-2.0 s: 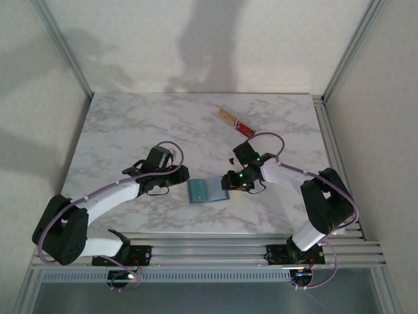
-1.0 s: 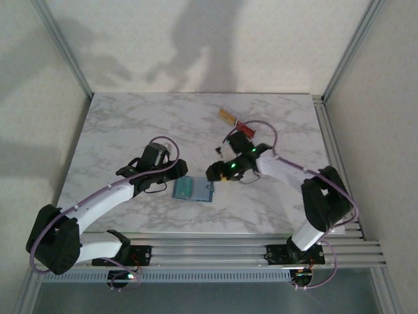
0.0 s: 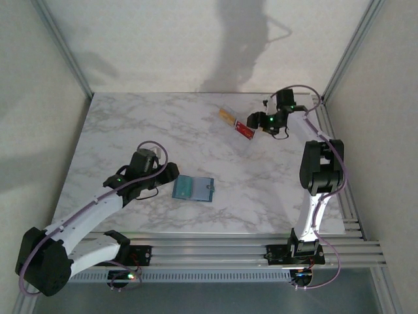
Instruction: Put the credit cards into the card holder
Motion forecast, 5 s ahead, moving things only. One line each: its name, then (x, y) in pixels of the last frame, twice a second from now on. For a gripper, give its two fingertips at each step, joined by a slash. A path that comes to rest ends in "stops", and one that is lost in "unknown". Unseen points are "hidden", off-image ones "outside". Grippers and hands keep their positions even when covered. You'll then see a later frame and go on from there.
red credit card: (244, 130) (242, 132) (239, 134) (234, 135) (233, 136) (233, 136) (235, 136) hidden hidden hidden hidden
clear acrylic stand with cards: (234, 128) (231, 129) (229, 129) (226, 129) (225, 129) (225, 130) (226, 129) hidden hidden hidden hidden
robot's left gripper: (165, 173)/(176, 169) (168, 175)/(178, 171) (168, 175)/(178, 171) (168, 177)/(178, 173) (169, 178)/(179, 174) (171, 179)/(183, 174) (170, 178)/(182, 173) (169, 180)/(181, 175) (168, 181)/(180, 176) (168, 183)/(180, 179) (167, 184)/(179, 180)
robot's right gripper: (248, 125)/(260, 129) (237, 140)/(246, 144) (238, 123)/(254, 122) (232, 134)/(246, 135) (231, 137)/(247, 136) (232, 139)/(251, 131) (236, 139)/(253, 129) (240, 134)/(252, 125) (245, 130)/(250, 126) (245, 130)/(248, 127) (244, 131)/(244, 131)

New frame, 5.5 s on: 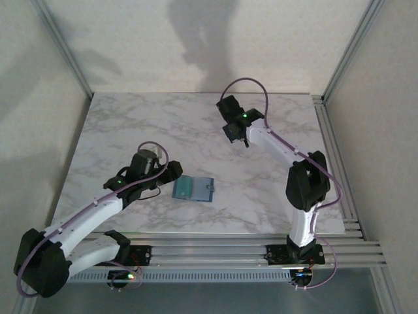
red credit card: hidden hidden (210, 132) (203, 144) (195, 159) (186, 175) (189, 190) (191, 188) stops
robot's left gripper: (167, 172)/(180, 167) (190, 154)/(195, 151) (200, 144)/(201, 143) (200, 142)/(200, 141) (199, 147)/(199, 147) (184, 176)/(184, 176) (188, 192)/(188, 192) (189, 188)/(189, 188) (190, 188)/(190, 188) (192, 189)/(192, 189) (186, 190)/(193, 186)
robot's right gripper: (240, 129)/(240, 129) (232, 137)/(232, 137) (220, 139)/(220, 139) (212, 143)/(212, 143) (211, 150)/(214, 153) (208, 185)/(221, 186) (204, 190)/(218, 190) (206, 188)/(220, 189) (205, 188)/(218, 191) (204, 188)/(216, 191) (210, 187)/(224, 190)

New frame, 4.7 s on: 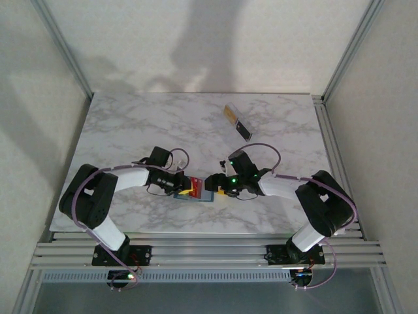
red credit card: (195, 188) (192, 188) (191, 188) (191, 186) (197, 185) (200, 188) (198, 186) (199, 187) (203, 187) (199, 188) (194, 188)
robot's left gripper: (191, 190)/(192, 189) (183, 188)/(192, 183) (176, 185)/(179, 183) (177, 186)/(178, 185) (177, 185)/(178, 185) (177, 185)/(178, 185) (176, 185)/(176, 185) (175, 185)/(176, 185) (169, 173)/(175, 169) (168, 183)/(176, 179) (171, 185)/(180, 181)
robot's right gripper: (205, 188)/(217, 192) (211, 187)/(228, 188) (193, 186)/(215, 184) (190, 184)/(212, 180) (196, 184)/(218, 179) (199, 187)/(220, 180) (190, 184)/(212, 178) (195, 186)/(217, 181) (196, 185)/(217, 179) (213, 187)/(219, 185) (212, 188)/(213, 187)

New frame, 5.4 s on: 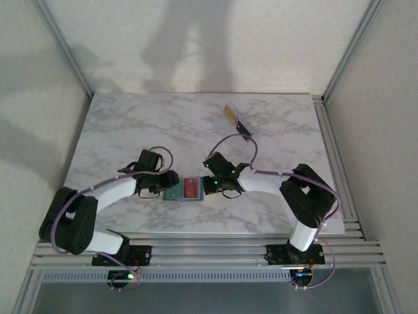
teal card holder wallet: (183, 188) (184, 188) (188, 189) (191, 189) (192, 188) stops
robot's left gripper: (167, 185)/(177, 181) (162, 188)/(172, 183) (174, 183)/(183, 178) (185, 190)/(193, 186) (187, 188)/(192, 185) (187, 187)/(192, 185) (187, 187)/(192, 185) (187, 187)/(192, 185) (188, 187)/(191, 185) (181, 185)/(183, 184) (182, 187)/(183, 187)
robot's right gripper: (206, 187)/(207, 187) (206, 187)/(206, 187) (201, 188)/(201, 188) (198, 188)/(202, 188) (203, 186)/(212, 185) (203, 181)/(203, 181) (202, 181)/(203, 181) (202, 179)/(202, 179) (198, 183)/(198, 183) stops

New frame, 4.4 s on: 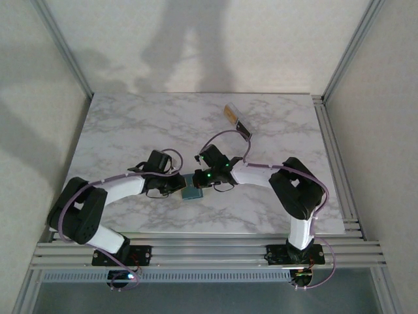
robot's left gripper: (183, 186)/(185, 185) (181, 187)/(182, 187) (182, 187)/(184, 187) (183, 187)/(184, 187) (183, 187)/(184, 187) (182, 187)/(184, 187) (183, 187)/(184, 187) (183, 187)/(184, 187) (182, 187)/(183, 186) (157, 153)/(163, 150) (137, 148)/(161, 142)
robot's right gripper: (195, 183)/(195, 183) (194, 183)/(194, 183) (194, 181)/(194, 181) (193, 181)/(193, 181) (192, 180)/(192, 180) (191, 181)/(191, 181) (192, 183)/(192, 183) (191, 183)/(191, 183) (192, 184)/(192, 184) (183, 168)/(195, 165) (238, 145)/(261, 143)

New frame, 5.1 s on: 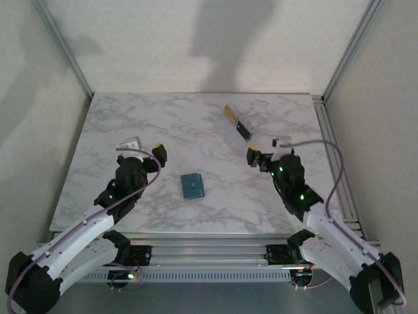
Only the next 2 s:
robot's left gripper: (134, 149)/(158, 144) (107, 163)/(132, 158) (112, 156)/(136, 152) (112, 151)/(135, 147) (111, 151)/(134, 146)
robot's right gripper: (252, 147)/(275, 146) (287, 164)/(311, 170) (277, 158)/(300, 159) (274, 157)/(296, 158) (273, 150)/(295, 152)

